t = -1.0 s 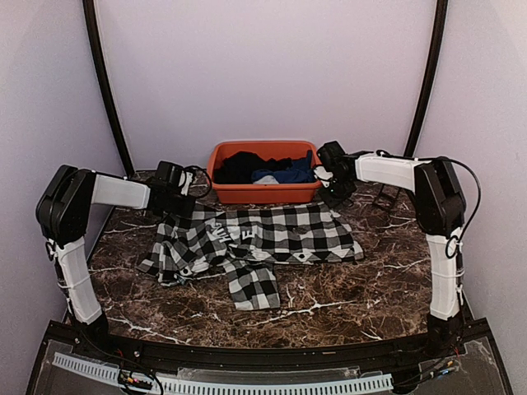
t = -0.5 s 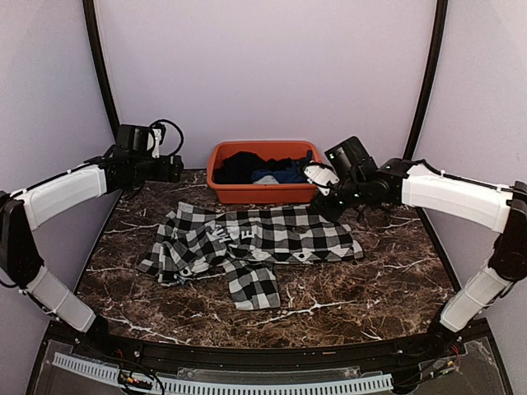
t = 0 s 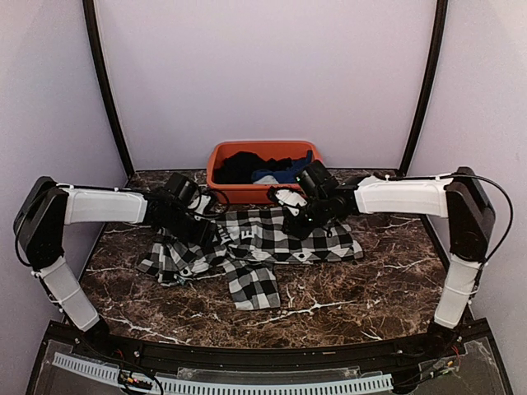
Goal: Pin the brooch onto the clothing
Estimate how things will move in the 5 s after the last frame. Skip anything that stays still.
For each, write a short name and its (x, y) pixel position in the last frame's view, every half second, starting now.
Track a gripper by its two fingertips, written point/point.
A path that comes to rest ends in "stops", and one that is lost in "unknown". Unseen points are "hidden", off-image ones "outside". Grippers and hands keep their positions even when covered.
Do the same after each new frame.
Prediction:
black and white checkered shirt: (250, 245) (250, 247) (255, 248) (260, 250) (262, 250) (262, 254) (263, 265) (263, 268) (263, 268) (265, 277) (267, 281)
small gold brooch: hidden hidden hidden hidden hidden hidden (245, 250) (245, 251) (246, 255) (247, 261) (249, 265)
round grey brooch: hidden hidden hidden hidden hidden hidden hidden (319, 254) (319, 254) (319, 263) (323, 269)
left gripper: (207, 246)/(214, 238) (204, 257)/(211, 251) (187, 251)/(194, 246) (193, 217)/(201, 212) (223, 222)/(231, 217) (242, 244)/(249, 240) (238, 258)/(246, 251) (229, 252)/(238, 242) (238, 283)/(246, 274) (236, 293)/(243, 285) (231, 273)/(243, 263)
right gripper: (289, 232)/(301, 238) (306, 247)/(316, 252) (326, 258)/(333, 261) (326, 227)/(334, 232) (292, 221)/(301, 226) (271, 251)/(277, 255) (271, 275)/(275, 280) (267, 258)/(274, 261) (267, 258)/(274, 263) (268, 269)/(275, 274) (271, 274)/(278, 279)

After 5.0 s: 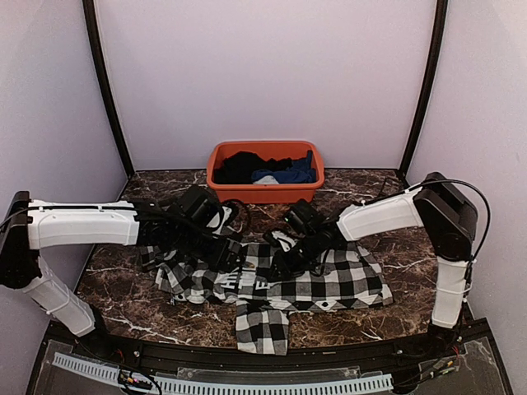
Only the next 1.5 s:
left gripper: (231, 271)/(243, 261) (236, 272)/(245, 264) (235, 275)/(244, 265) (204, 248)/(213, 234)
right gripper: (271, 275)/(278, 280) (270, 264)/(279, 268) (292, 259)/(303, 265) (342, 238)/(360, 259)

